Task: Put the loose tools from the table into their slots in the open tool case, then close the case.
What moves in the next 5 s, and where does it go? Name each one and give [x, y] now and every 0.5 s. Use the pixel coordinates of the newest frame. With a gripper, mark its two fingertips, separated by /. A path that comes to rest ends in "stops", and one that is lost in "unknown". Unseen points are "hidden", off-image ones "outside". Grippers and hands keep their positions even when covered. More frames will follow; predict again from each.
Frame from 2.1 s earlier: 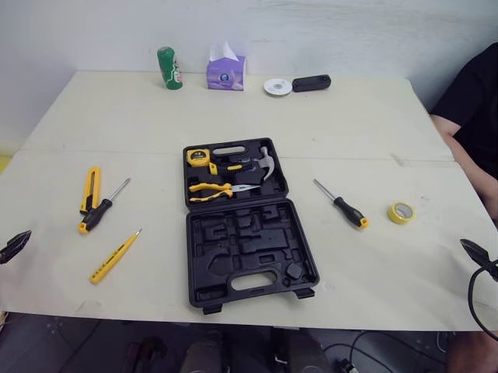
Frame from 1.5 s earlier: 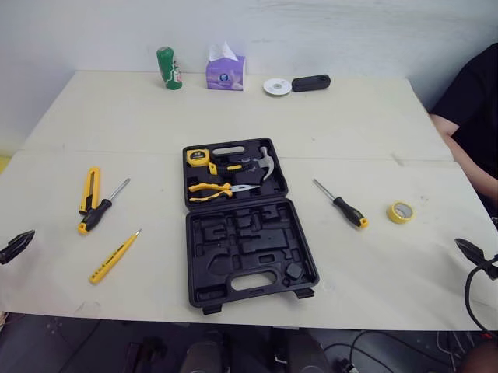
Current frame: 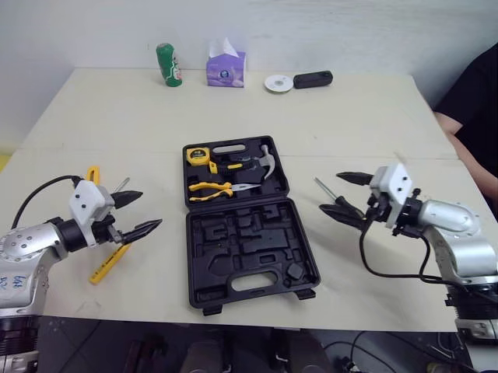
black tool case: [244, 223] [247, 222] [247, 222] [247, 222] [247, 226] [250, 234] [254, 239] [254, 246] [254, 246] [251, 246] [248, 246]
black and yellow flathead screwdriver: [103, 207] [104, 205] [104, 205] [105, 204] [108, 203] [112, 201] [114, 200] [111, 201] [110, 202] [106, 204] [103, 207]
black and yellow Phillips screwdriver: [343, 204] [345, 204] [346, 204] [347, 204] hidden [353, 206] [355, 207] [352, 206] [352, 206] [348, 205] [345, 204]
yellow utility knife: [90, 190] [91, 188] [91, 188] [93, 187] [96, 186] [101, 184] [102, 183] [100, 184] [99, 185] [95, 187] [90, 190]
yellow voltage tester pen: [114, 258] [115, 257] [116, 257] [117, 256] [120, 254] [123, 253] hidden hidden [121, 253] [118, 255] [115, 258]
left gripper: [143, 193]/[163, 220] [164, 198]/[175, 212] [182, 206]/[183, 210] [192, 208]/[192, 212] [195, 207]/[196, 212] [201, 210]/[201, 215] [205, 216]/[205, 221] [201, 225]/[201, 230] [132, 204]/[141, 218] outside outside
right gripper: [335, 175]/[318, 207] [310, 180]/[301, 198] [300, 189]/[299, 193] [293, 194]/[292, 198] [296, 206]/[296, 210] [304, 219]/[304, 223] [309, 226]/[309, 230] [307, 230]/[307, 234] [363, 225]/[356, 240] outside outside

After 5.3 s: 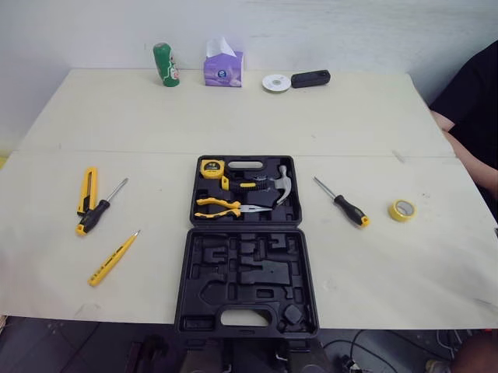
black and yellow flathead screwdriver: [101, 208] [102, 207] [103, 206] [105, 205] [107, 205] [111, 204] [111, 196] [166, 184] [232, 209] [252, 227] [244, 235]
black and yellow Phillips screwdriver: [343, 204] [344, 204] [345, 204] [347, 204] [348, 205] [350, 206] [350, 206] [352, 206] stops
yellow utility knife: [88, 191] [89, 190] [91, 189] [94, 186] [97, 184] [99, 183] [100, 182] [102, 181] stops
yellow voltage tester pen: [113, 259] [114, 258] [115, 258] [116, 256] [118, 255] [120, 254] [121, 254] [122, 253] stops
left gripper: outside outside [66, 222]/[91, 234] [85, 215]/[107, 227] [104, 208]/[124, 220] [111, 207]/[123, 216] [112, 201]/[117, 209] [162, 186]/[165, 200] [221, 207]/[221, 221] [238, 223]/[236, 235] [231, 231]/[228, 243]
right gripper: outside outside [346, 168]/[327, 208] [332, 173]/[316, 214] [319, 177]/[304, 220] [314, 182]/[300, 226] [313, 189]/[300, 234] [328, 198]/[314, 240] [340, 207]/[326, 248] [342, 213]/[329, 254] [340, 214]/[327, 255]

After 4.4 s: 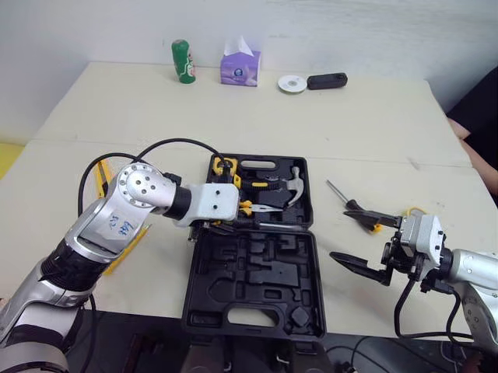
black and yellow flathead screwdriver: [254, 225] [244, 235] [245, 235] [245, 235] [246, 235] [244, 235] [243, 234] [243, 235] [245, 236] stops
yellow utility knife: [104, 180] [104, 180] [106, 179] [108, 178] [109, 178] [107, 179] [106, 179] [107, 180] [111, 181] [115, 186] [112, 186]
left gripper: [240, 221]/[238, 233] [230, 231]/[228, 242] [232, 231]/[230, 243] [234, 231]/[231, 243] [236, 231]/[234, 242] [241, 228]/[239, 236] [246, 226]/[245, 231] [249, 226]/[248, 230] [251, 229]/[250, 233] [252, 232]/[251, 236] [231, 212]/[231, 216]
right gripper: [342, 213]/[329, 254] [340, 214]/[328, 255] [338, 215]/[325, 256] [336, 217]/[323, 258] [335, 218]/[321, 259] [335, 219]/[320, 258] [335, 219]/[320, 258] [335, 219]/[320, 257] [336, 218]/[320, 256] [336, 217]/[320, 255] [350, 213]/[334, 251]

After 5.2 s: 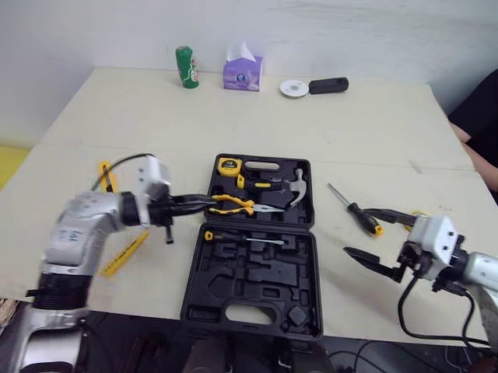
black and yellow Phillips screwdriver: [356, 211] [356, 211] [348, 207] [346, 206] [348, 206] [350, 206] [350, 206] [350, 205] [353, 199] [346, 197] [277, 232]
yellow utility knife: [109, 183] [107, 183] [98, 187] [96, 189] [97, 187] stops
yellow voltage tester pen: [127, 253] [125, 253] [119, 257] [117, 258] [119, 258] [120, 257] [121, 256] [120, 256] [119, 256] [119, 256] hidden
left gripper: [216, 198]/[218, 203] [37, 191]/[68, 204] outside [6, 203]/[40, 209] [74, 183]/[102, 199] [176, 186]/[190, 221] [223, 200]/[230, 244] [223, 198]/[231, 245] [224, 196]/[231, 246] [216, 207]/[221, 255] [194, 238]/[193, 285]
right gripper: [360, 211]/[343, 249] [465, 238]/[464, 240] outside [482, 239]/[480, 242] [441, 214]/[424, 230] [391, 202]/[366, 225] [370, 208]/[348, 227] [369, 209]/[350, 225] [365, 208]/[358, 217] [360, 204]/[352, 215] [301, 228]/[297, 246]

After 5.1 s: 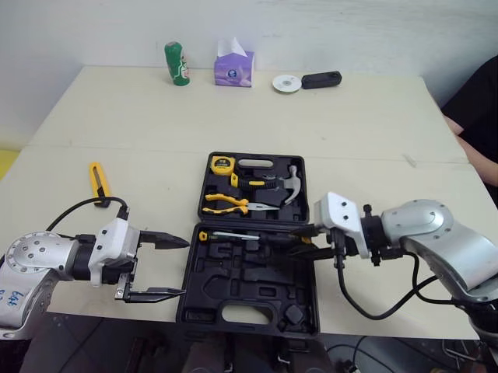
black and yellow Phillips screwdriver: [264, 239] [260, 254] [263, 249] [263, 251] [263, 253] stops
yellow utility knife: [99, 185] [97, 186] [97, 186] [97, 186] [98, 185] [96, 186] [96, 186] [96, 186] [93, 189] stops
left gripper: [190, 245]/[187, 291] [185, 246]/[184, 292] [185, 246]/[185, 291] [185, 244]/[186, 289] [188, 239]/[191, 283] [199, 227]/[202, 273] [203, 225]/[204, 273] [202, 227]/[202, 274] [200, 227]/[200, 274] [193, 226]/[195, 272] [153, 216]/[162, 256]
right gripper: [289, 232]/[286, 253] [280, 247]/[279, 264] [280, 242]/[279, 258] [282, 237]/[281, 263] [289, 225]/[285, 264] [275, 228]/[271, 259] [256, 242]/[255, 256] [253, 248]/[252, 253] [251, 249]/[251, 253] [251, 247]/[251, 251] [294, 230]/[290, 240]

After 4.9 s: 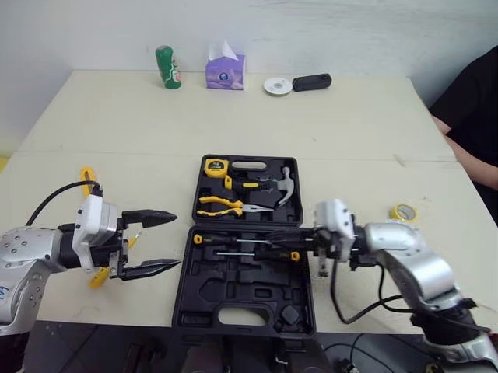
yellow voltage tester pen: [114, 261] [120, 256] [119, 258] [110, 264] [112, 263] [116, 260] [118, 256] [117, 257] [117, 257] [118, 253] [124, 235]
left gripper: [177, 217]/[182, 260] [56, 214]/[83, 238] [0, 237]/[5, 258] outside [0, 229]/[13, 249] [65, 245]/[88, 270] [97, 250]/[120, 270] [117, 247]/[138, 269] [115, 254]/[128, 268] [115, 255]/[121, 263] [121, 234]/[126, 244]
right gripper: [266, 235]/[266, 240] [405, 207]/[385, 237] [496, 233]/[493, 256] outside [463, 237]/[461, 240] [380, 183]/[363, 225] [295, 197]/[296, 255] [279, 211]/[282, 273] [279, 210]/[282, 272] [280, 210]/[284, 272] [289, 215]/[290, 274]

